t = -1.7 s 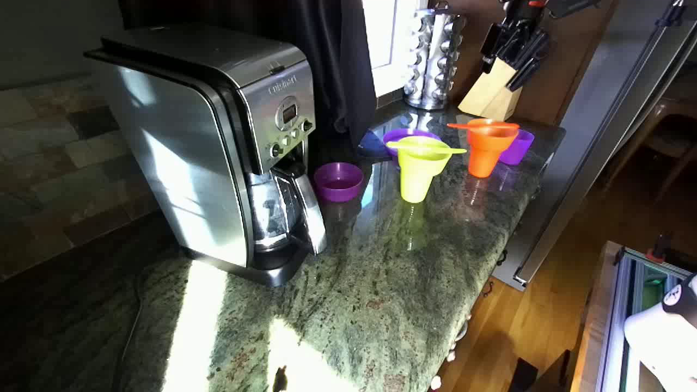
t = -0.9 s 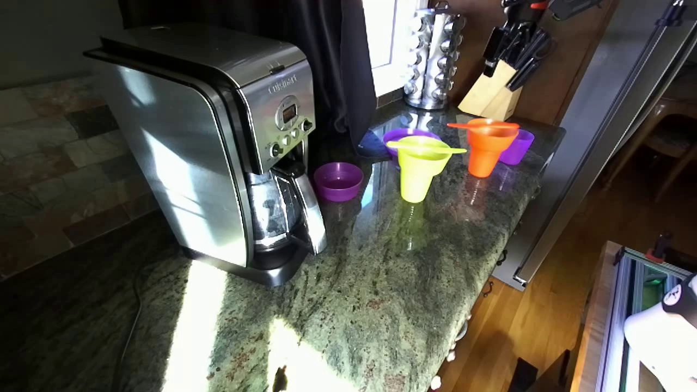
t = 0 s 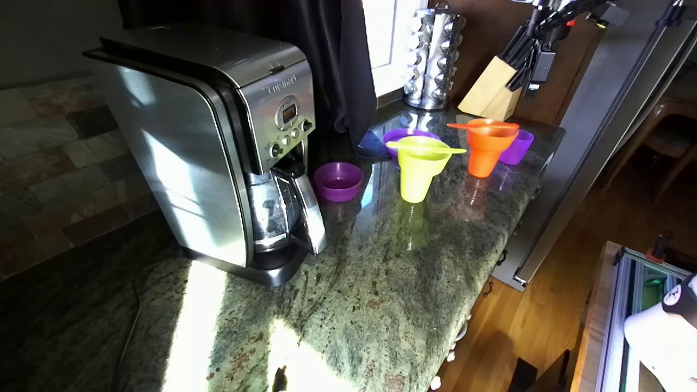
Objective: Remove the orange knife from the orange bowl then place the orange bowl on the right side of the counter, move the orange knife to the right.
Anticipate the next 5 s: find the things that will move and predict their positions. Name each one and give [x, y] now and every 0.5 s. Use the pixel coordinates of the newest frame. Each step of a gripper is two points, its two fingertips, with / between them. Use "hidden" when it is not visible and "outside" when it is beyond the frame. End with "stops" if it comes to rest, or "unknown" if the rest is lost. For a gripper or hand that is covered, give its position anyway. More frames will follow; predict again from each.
gripper: [526, 85]/[529, 99] [517, 99]/[528, 113] [510, 104]/[520, 119] [499, 111]/[508, 126] [493, 122]/[499, 132] [493, 127]/[495, 131] [494, 129]/[494, 129] [490, 116]/[494, 125] [475, 113]/[483, 125] [464, 115]/[471, 126] [459, 121]/[464, 131]

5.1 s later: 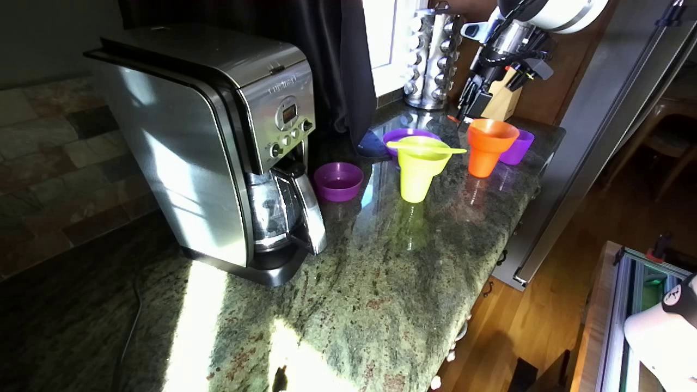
orange plastic knife: [477, 131] [479, 131] [485, 122] [494, 110] [512, 114] [523, 142] [515, 170] [497, 185] [482, 198] stops
gripper: [458, 123]/[462, 131] [456, 125]/[458, 128] [456, 117]/[457, 120] [460, 95]/[460, 98] [484, 102]/[483, 106] [494, 136]/[492, 139] [481, 163]/[478, 166] [468, 173]/[465, 177] [463, 177]/[459, 181] [467, 166]/[457, 178] [499, 157]/[484, 175]

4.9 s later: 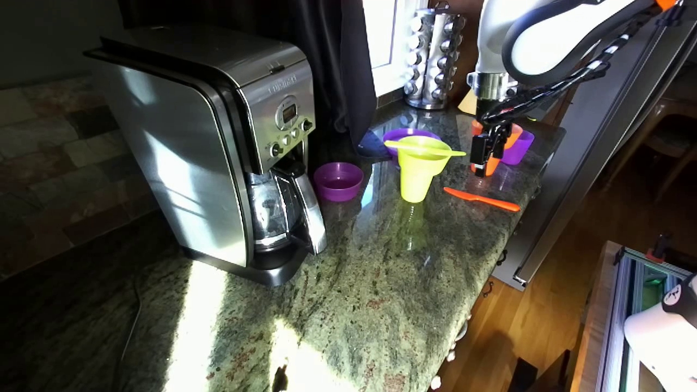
orange bowl: [495, 135] [495, 135] [495, 135] [495, 135] [495, 135] [495, 135] [495, 135] [494, 134] [493, 126] [488, 113] [475, 112]
gripper: [496, 158]/[481, 176] [508, 152]/[493, 171] [526, 114]/[513, 131] [529, 98]/[523, 114] [508, 111]/[504, 126] [495, 123]/[490, 137] [491, 133]/[488, 142] [489, 139]/[489, 140] [489, 129]/[489, 130] [488, 115]/[488, 116] [475, 114]/[475, 115]

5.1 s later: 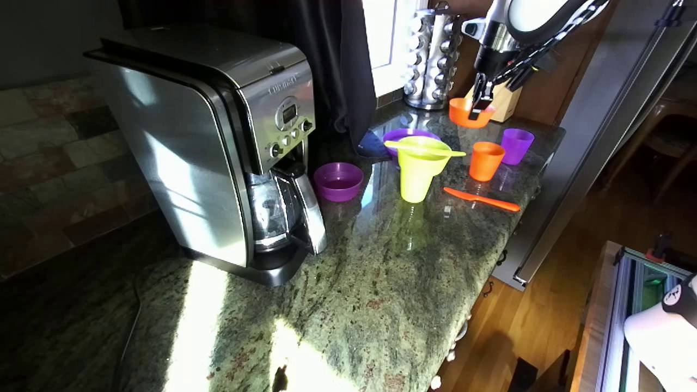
orange bowl: [470, 113] [464, 126] [464, 132] [464, 138] [464, 141] [464, 143] stops
gripper: [472, 118]/[473, 118] [466, 131]/[466, 131] [466, 137]/[466, 138] [465, 142]/[466, 142] [460, 143]/[460, 144] [459, 144]/[459, 145] [462, 147]/[461, 148] [464, 141]/[460, 149] [474, 129]/[466, 142] [510, 119]/[505, 133] [545, 139]/[549, 155]

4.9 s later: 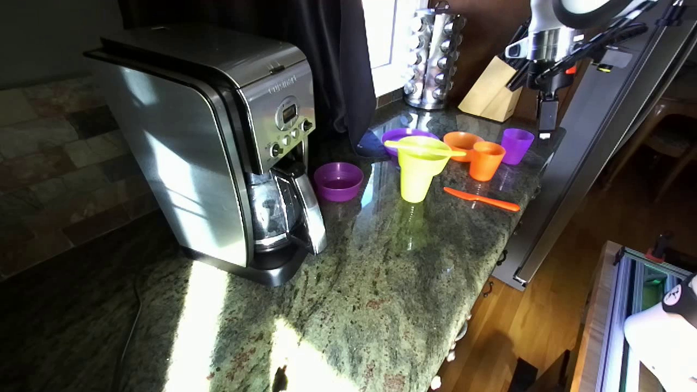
orange plastic knife: [481, 199] [481, 199] [481, 199] [481, 199] [481, 199] [479, 200] [476, 198] [474, 192] [477, 171] [480, 150] [484, 107]
gripper: [540, 132]/[542, 147] [545, 156]/[550, 174] [529, 158]/[534, 177] [525, 170]/[531, 190] [511, 190]/[516, 208] [503, 203]/[504, 210] [499, 201]/[500, 205] [497, 197]/[498, 199] [498, 190]/[498, 192] [504, 164]/[504, 166] [512, 103]/[512, 104]

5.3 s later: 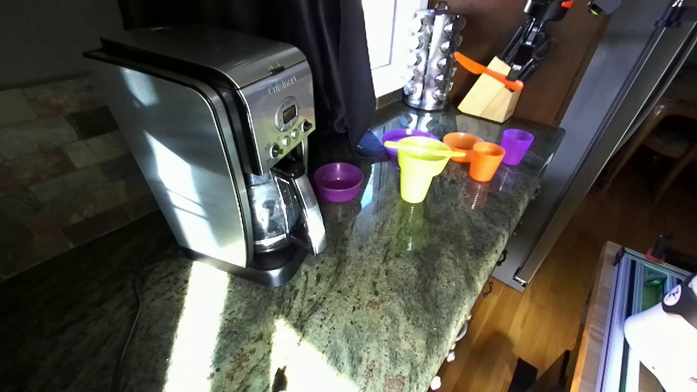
orange plastic knife: [487, 72] [482, 71] [477, 70] [470, 76] [468, 86] [467, 99] [468, 110] [470, 119] [470, 126] [469, 131] hidden
gripper: [512, 78]/[512, 79] [511, 76]/[510, 78] [504, 75]/[503, 76] [492, 80]/[492, 81] [491, 89]/[491, 90] [488, 98]/[488, 99] [490, 109]/[490, 110] [492, 116]/[492, 117] [490, 121]/[490, 122] [489, 128]/[489, 129] [486, 124]/[488, 132]

